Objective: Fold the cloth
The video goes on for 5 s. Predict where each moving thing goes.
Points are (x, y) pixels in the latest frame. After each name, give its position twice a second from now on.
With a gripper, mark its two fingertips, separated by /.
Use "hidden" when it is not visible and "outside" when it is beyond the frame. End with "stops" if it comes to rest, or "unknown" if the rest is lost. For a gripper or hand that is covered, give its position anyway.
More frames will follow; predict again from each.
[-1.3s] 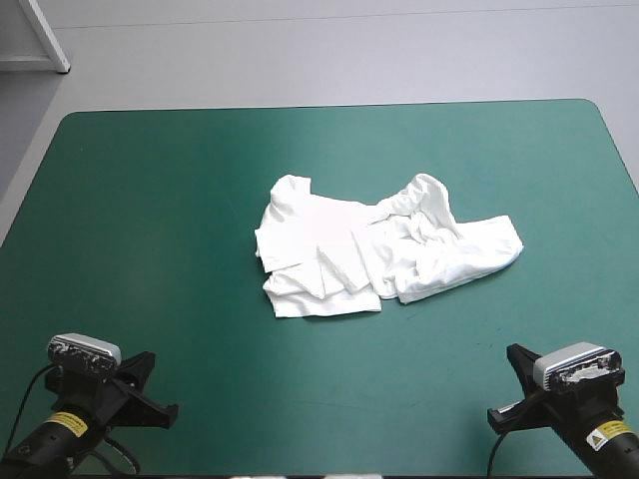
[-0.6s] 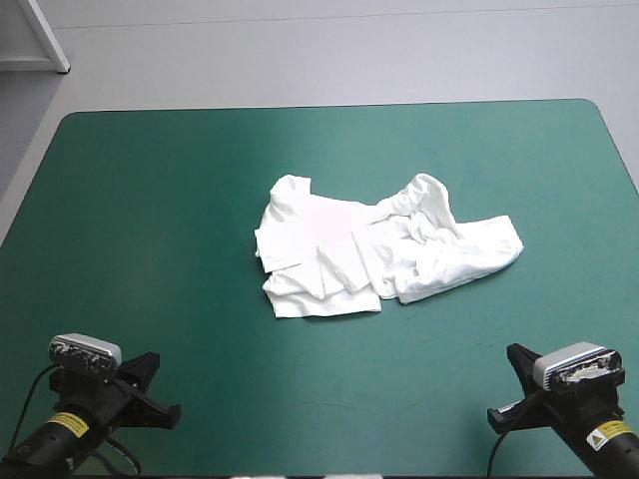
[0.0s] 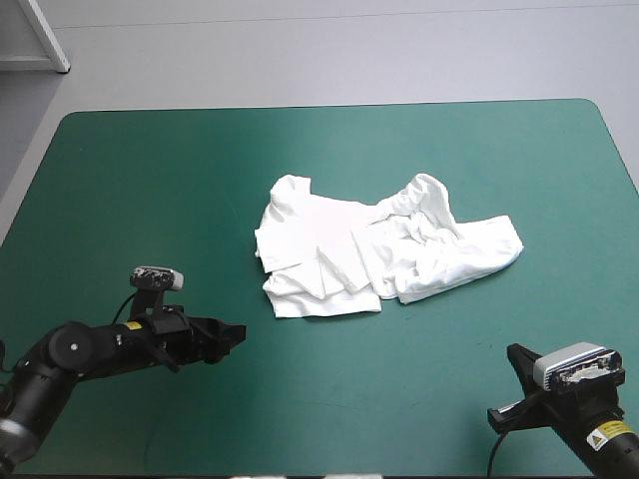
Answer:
white T-shirt: (374, 249) (374, 249) (374, 249) (374, 249) (374, 249) (374, 249) (374, 249) (374, 249) (355, 228) (319, 232) (288, 291)
left gripper: (244, 327)/(244, 337) (254, 309)/(258, 319) (264, 291)/(272, 301) (275, 272)/(286, 283) (277, 276)/(286, 284) (280, 279)/(286, 285) (280, 279)/(286, 285) (278, 281)/(284, 287) (224, 214)/(231, 220) (167, 141)/(175, 147) outside
right gripper: (508, 349)/(514, 344) (509, 347)/(515, 342) (509, 344)/(516, 339) (509, 341)/(516, 336) (506, 286)/(514, 273) (502, 235)/(511, 213) (498, 228)/(504, 216) (498, 225)/(502, 219) (513, 154)/(518, 146) (528, 76)/(534, 66) outside

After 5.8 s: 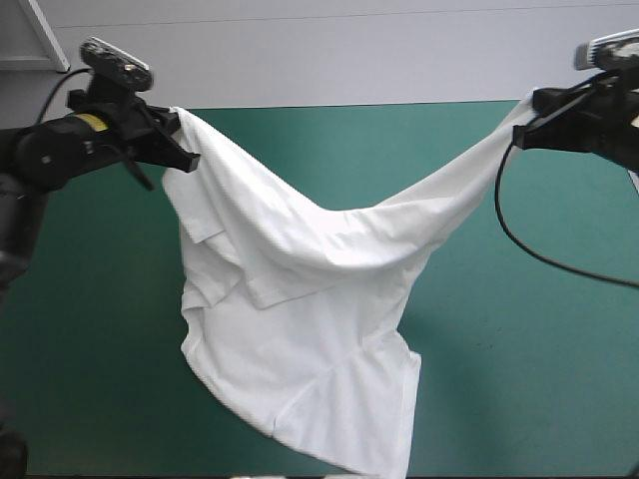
white T-shirt: (315, 277) (319, 240) stops
left gripper: (174, 114)/(180, 120) (215, 128)/(220, 133) (168, 128)/(180, 134) (139, 139)/(157, 146) (128, 235)/(160, 243) (147, 263)/(170, 271) (180, 251)/(194, 259) (198, 239)/(208, 247) (203, 240)/(208, 245) stops
right gripper: (532, 100)/(537, 91) (490, 114)/(495, 108) (473, 98)/(488, 80) (459, 75)/(486, 52) (460, 165)/(490, 147) (477, 237)/(502, 223) (488, 256)/(510, 244) (483, 267)/(504, 254) (430, 332)/(448, 309) (407, 347)/(426, 328) (395, 346)/(411, 335)

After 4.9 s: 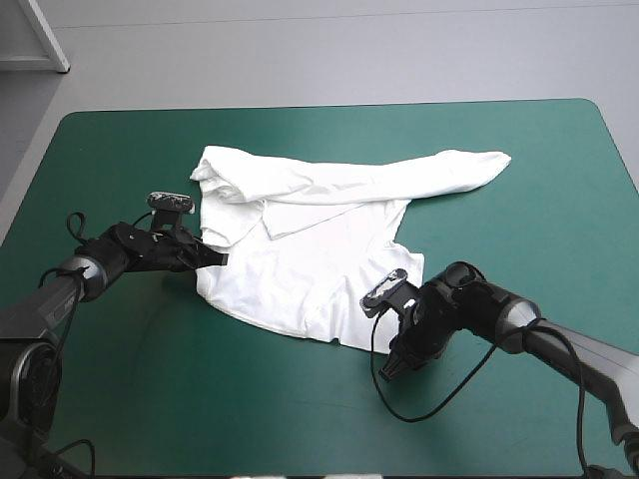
white T-shirt: (319, 241) (318, 238) (312, 227) (302, 221) (346, 186) (302, 212) (315, 221) (318, 233) (315, 246) (313, 253) (313, 253)
left gripper: (204, 242)/(208, 245) (202, 236)/(206, 240) (183, 192)/(191, 198) (130, 96)/(148, 110) outside (18, 2)/(30, 2) (153, 45)/(160, 49) (190, 73)/(197, 79) (176, 93)/(186, 99) (163, 185)/(180, 195) (169, 318)/(181, 325)
right gripper: (394, 349)/(415, 336) (394, 322)/(400, 317) (410, 231)/(418, 223) (489, 99)/(502, 85) outside outside (473, 25)/(480, 19) (478, 32)/(488, 23) (486, 43)/(501, 29) (498, 96)/(517, 79) (500, 192)/(516, 178)

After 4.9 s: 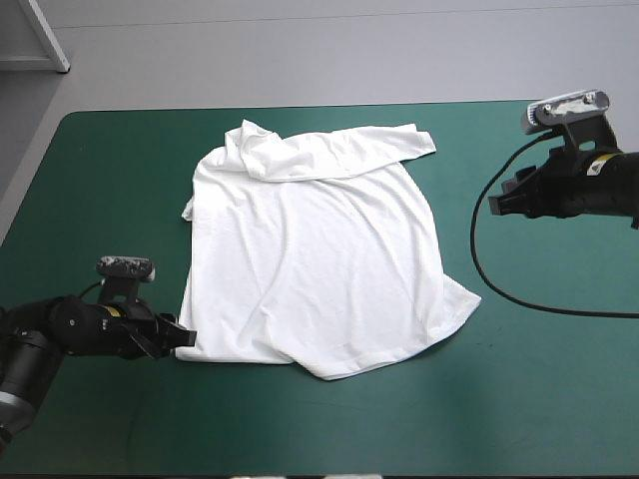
white T-shirt: (313, 253) (313, 253) (313, 253) (313, 253) (313, 253) (313, 253) (314, 237) (315, 210) (329, 249) (326, 331) (362, 234)
left gripper: (166, 314)/(179, 321) (179, 328)/(190, 337) (187, 325)/(193, 332) (190, 324)/(194, 329) (190, 324)/(194, 329) (190, 324)/(194, 329) (176, 283)/(181, 288) (153, 216)/(161, 221) outside outside (96, 12)/(108, 19)
right gripper: (502, 185)/(519, 171) (491, 217)/(507, 203) (485, 259)/(499, 240) (476, 287)/(486, 265) (465, 301)/(472, 277) (461, 301)/(465, 288) (472, 242)/(476, 235) (491, 150)/(498, 142) outside outside (599, 0)/(613, 0)

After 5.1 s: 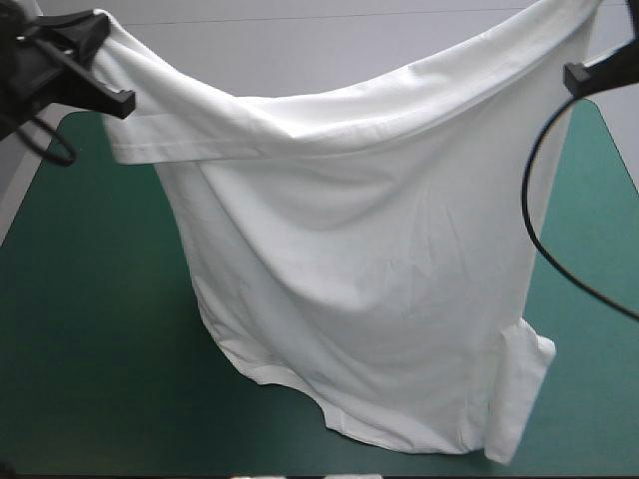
white T-shirt: (367, 222) (352, 240) (349, 250) stops
left gripper: (96, 12)/(108, 19) (240, 115)/(245, 119) (229, 108)/(243, 119) (185, 97)/(198, 105) (188, 204)/(200, 217) (195, 261)/(206, 278) (201, 268)/(210, 286) (204, 273)/(210, 285) stops
right gripper: (599, 0)/(613, 0) (506, 65)/(512, 59) (487, 104)/(496, 86) (491, 91)/(507, 77) (488, 208)/(497, 189) (484, 286)/(490, 265) (492, 311)/(503, 291) (491, 328)/(504, 308) (482, 337)/(491, 320) (476, 334)/(481, 325) (476, 325)/(480, 319)

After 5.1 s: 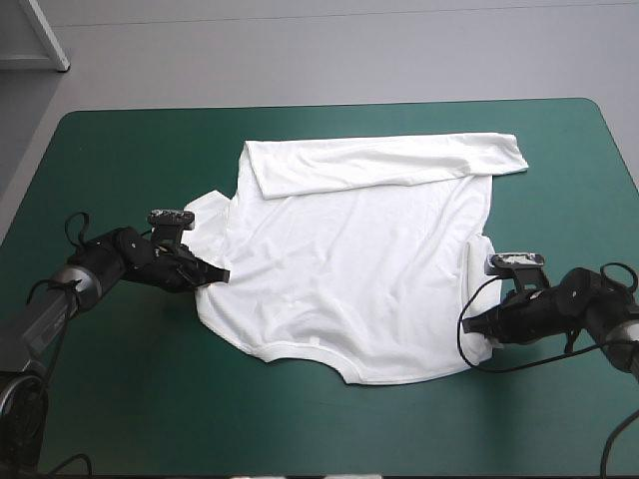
white T-shirt: (349, 250) (359, 198) (359, 188) (333, 304) (348, 253) (350, 236) (353, 243) stops
left gripper: (205, 276)/(209, 282) (149, 155)/(158, 159) outside outside (76, 22)/(92, 27) (176, 78)/(184, 82) (216, 122)/(222, 126) (213, 120)/(226, 130) (168, 141)/(189, 149) (182, 292)/(197, 304) (193, 327)/(202, 346)
right gripper: (477, 322)/(481, 316) (534, 139)/(541, 130) outside outside (634, 28)/(637, 17) (516, 72)/(523, 64) (473, 110)/(478, 104) (478, 100)/(490, 85) (525, 88)/(547, 72) (512, 204)/(535, 189) (507, 234)/(529, 220)

